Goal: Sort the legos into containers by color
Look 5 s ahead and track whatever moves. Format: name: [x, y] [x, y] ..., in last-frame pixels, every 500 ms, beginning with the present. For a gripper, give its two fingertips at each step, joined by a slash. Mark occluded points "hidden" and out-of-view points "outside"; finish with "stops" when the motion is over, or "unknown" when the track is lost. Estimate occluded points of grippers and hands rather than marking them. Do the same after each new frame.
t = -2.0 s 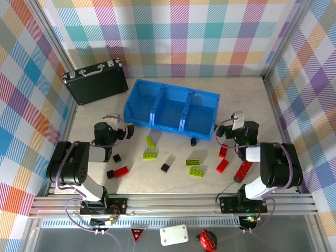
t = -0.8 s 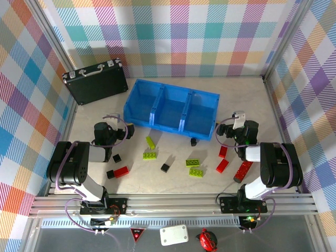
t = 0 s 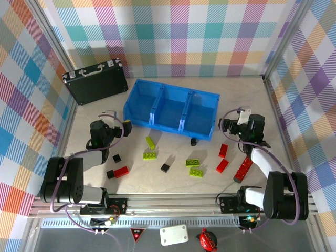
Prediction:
robot's left gripper: [111, 120]/[128, 121] [106, 117]/[123, 114] [121, 134]/[137, 130] [114, 154]/[131, 147] [109, 161]/[122, 154] [112, 161]/[122, 156] [113, 161]/[121, 158] [115, 159]/[120, 156] [116, 154]/[121, 152] [122, 137]/[127, 135] [139, 116]/[144, 116]
robot's right gripper: [222, 119]/[238, 119] [211, 129]/[222, 132] [191, 147]/[203, 150] [188, 139]/[201, 141] [193, 128]/[207, 131] [198, 122]/[213, 125] [202, 121]/[216, 124] [205, 123]/[220, 126] [206, 125]/[221, 127] [208, 128]/[223, 131] [210, 130]/[226, 133]

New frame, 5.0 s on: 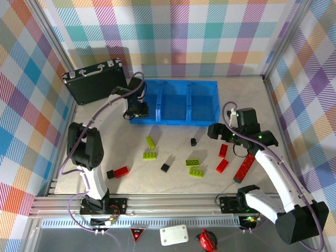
robot's left gripper: [140, 115]/[145, 115] [144, 117]/[148, 118] [143, 120]/[147, 120] [144, 111]/[149, 111] [142, 113]/[147, 112] [142, 111]/[148, 111] [141, 111]/[150, 111] [138, 101]/[147, 100] [121, 112]/[131, 111] [113, 126]/[122, 125] [113, 123]/[122, 122]
robot's right gripper: [210, 131]/[226, 133] [213, 133]/[229, 136] [213, 134]/[229, 137] [213, 135]/[229, 138] [213, 136]/[230, 139] [213, 137]/[230, 140] [213, 137]/[230, 140] [211, 137]/[226, 141] [213, 138]/[228, 142] [216, 143]/[230, 146] [219, 146]/[229, 149]

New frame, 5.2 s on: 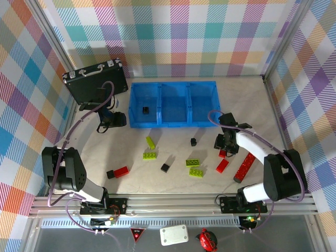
red lego brick: [223, 151] [223, 151] [223, 151] [222, 140] [215, 123] [208, 113] [203, 109] stops
robot's right gripper: [219, 147]/[228, 150] [219, 149]/[227, 151] [220, 149]/[226, 151] [220, 139]/[226, 141] [212, 120]/[218, 120] [202, 106]/[207, 105] [199, 106]/[204, 105] stops

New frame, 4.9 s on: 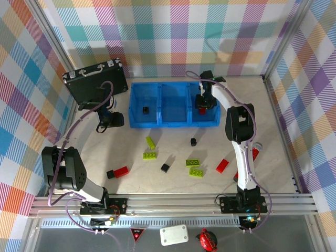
lime green lego brick: [151, 143] [151, 143] [151, 143] [151, 143] [151, 143] [151, 143] [150, 143] [150, 144] [154, 132] [164, 121] [175, 115]
robot's left gripper: [110, 124]/[120, 123] [110, 124]/[120, 123] [111, 124]/[121, 123] [118, 126]/[127, 126] [131, 132]/[140, 131] [142, 141]/[151, 139] [148, 145]/[153, 144] [149, 144]/[153, 143] [153, 131]/[158, 131] [164, 121]/[168, 120] [176, 114]/[179, 114]
robot's right gripper: [198, 108]/[205, 108] [198, 105]/[206, 105] [199, 112]/[208, 112] [200, 122]/[209, 122] [201, 130]/[210, 131] [200, 135]/[209, 135] [201, 135]/[210, 135] [201, 135]/[210, 135] [202, 135]/[211, 135] [204, 134]/[214, 134] [207, 136]/[216, 136]

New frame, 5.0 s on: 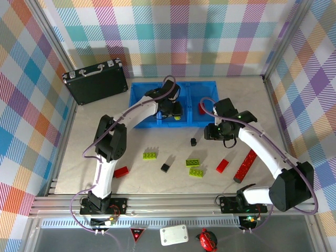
lime green lego brick: [175, 114] [179, 113] [182, 114] stops
robot's left gripper: [176, 114]/[180, 114] [178, 113]/[182, 113] [180, 114]/[185, 113] [181, 114]/[185, 113] [182, 115]/[186, 113] [183, 114]/[187, 111] [181, 113]/[186, 111] [178, 110]/[182, 107] [161, 108]/[167, 107] [129, 117]/[135, 116] [125, 120]/[132, 120]
robot's right gripper: [207, 136]/[216, 136] [209, 139]/[218, 139] [209, 139]/[219, 139] [210, 139]/[219, 139] [210, 139]/[219, 140] [210, 139]/[220, 139] [211, 139]/[220, 140] [211, 141]/[221, 141] [214, 150]/[225, 153] [219, 160]/[230, 165] [219, 161]/[229, 169]

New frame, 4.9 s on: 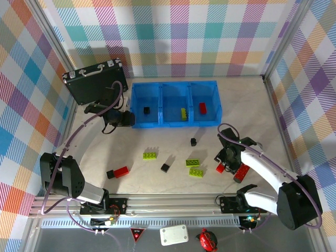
red lego brick: [222, 166] [222, 166] [222, 166] [222, 165] [219, 154] [214, 136] [209, 118] [208, 107] stops
robot's right gripper: [220, 161]/[229, 169] [219, 162]/[227, 168] [220, 163]/[226, 168] [221, 162]/[226, 166] [220, 158]/[226, 161] [214, 141]/[221, 141] [208, 117]/[213, 117] [208, 106]/[212, 105] [208, 104]/[212, 103] [207, 106]/[212, 105] [206, 106]/[213, 105]

